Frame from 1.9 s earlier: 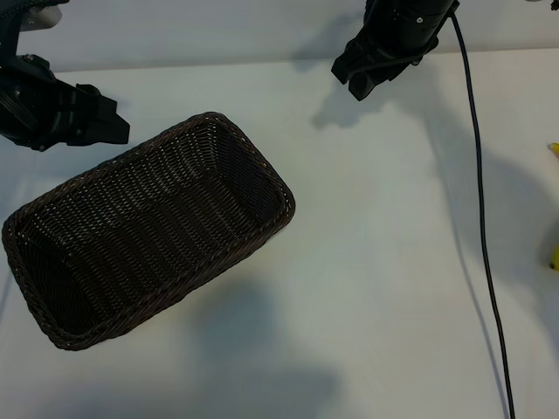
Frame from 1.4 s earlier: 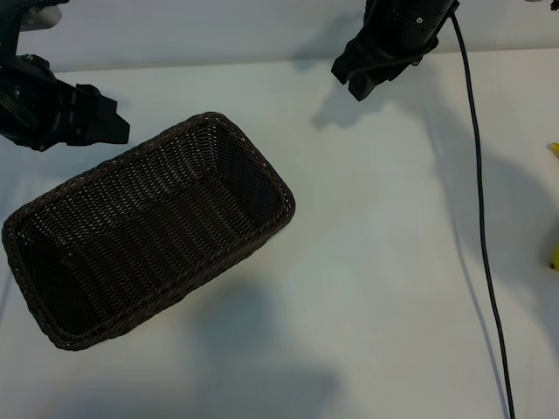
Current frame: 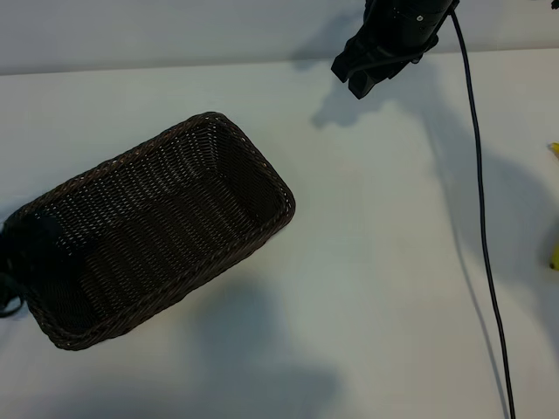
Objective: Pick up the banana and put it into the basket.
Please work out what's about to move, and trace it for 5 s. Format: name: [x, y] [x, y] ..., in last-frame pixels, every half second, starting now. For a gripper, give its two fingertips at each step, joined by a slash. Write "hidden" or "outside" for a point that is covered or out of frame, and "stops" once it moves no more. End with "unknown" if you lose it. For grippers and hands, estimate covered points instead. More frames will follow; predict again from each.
dark brown wicker basket: [148, 230] [148, 230] [148, 230] [150, 227] [151, 224] [190, 229] [198, 216] [211, 198] [225, 178] [256, 172] [259, 165]
robot's left gripper: [12, 283]/[52, 259] [3, 303]/[42, 275] [32, 318]/[69, 292] [57, 296]/[68, 287] [58, 292]/[69, 284] [83, 267]/[94, 261] [102, 235]/[113, 231] [91, 213]/[101, 210] [119, 195]/[128, 191] [166, 187]/[175, 184] [171, 188]/[180, 185]

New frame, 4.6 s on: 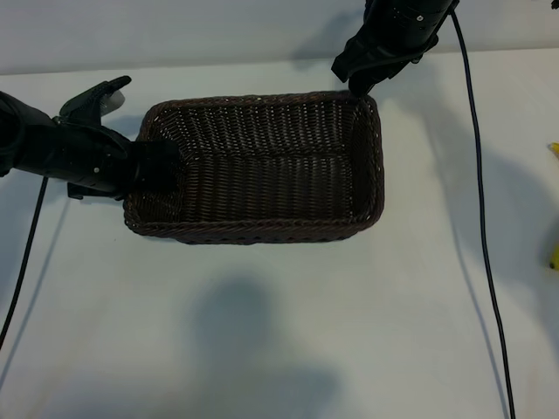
dark brown wicker basket: [257, 168] [260, 164] [266, 165] [272, 167] stops
robot's left gripper: [168, 189]/[177, 185] [172, 188]/[181, 184] [171, 187]/[201, 173] [156, 187]/[188, 175] [114, 167]/[151, 158] [121, 148]/[158, 139] [123, 144]/[159, 137] stops
robot's right gripper: [357, 91]/[384, 74] [357, 91]/[384, 74] [357, 91]/[384, 74] [358, 91]/[385, 74] [358, 91]/[385, 74] [397, 53]/[430, 33] [519, 0]/outside outside outside outside outside

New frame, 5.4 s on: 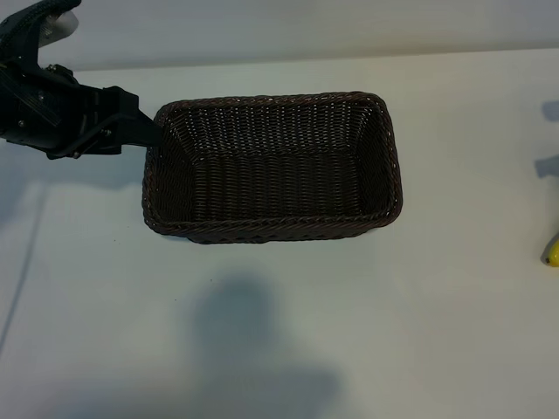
yellow banana: [557, 207] [557, 210] [557, 211] [557, 197] [542, 170] [497, 153] [438, 145] [379, 137] [336, 144] [326, 142] [293, 150]
robot's right gripper: outside outside outside outside [555, 169]/outside [477, 125]/[506, 118] [419, 122]/[446, 111] [364, 125]/[389, 112] [322, 132]/[344, 116] [312, 137]/[325, 114] [277, 148]/[286, 121]

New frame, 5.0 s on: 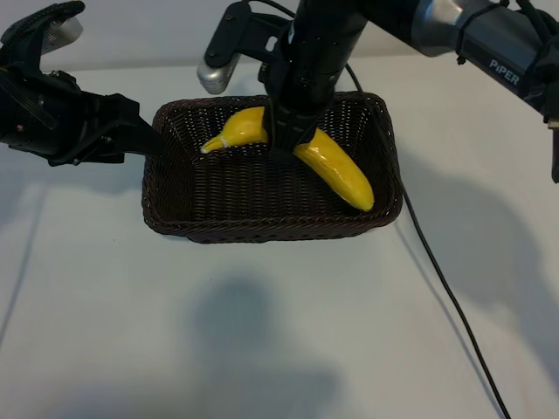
yellow banana: [293, 150] [278, 144] [279, 162] [279, 175] [276, 181] [273, 187] stops
robot's right gripper: [277, 148]/[286, 121] [261, 141]/[270, 114] [263, 165]/[270, 140] [263, 178]/[270, 153] [263, 182]/[272, 154] [266, 181]/[283, 143] [266, 138]/[287, 100] [303, 69]/[332, 38] [325, 103]/[353, 73] [340, 112]/[370, 82] [343, 115]/[373, 86]

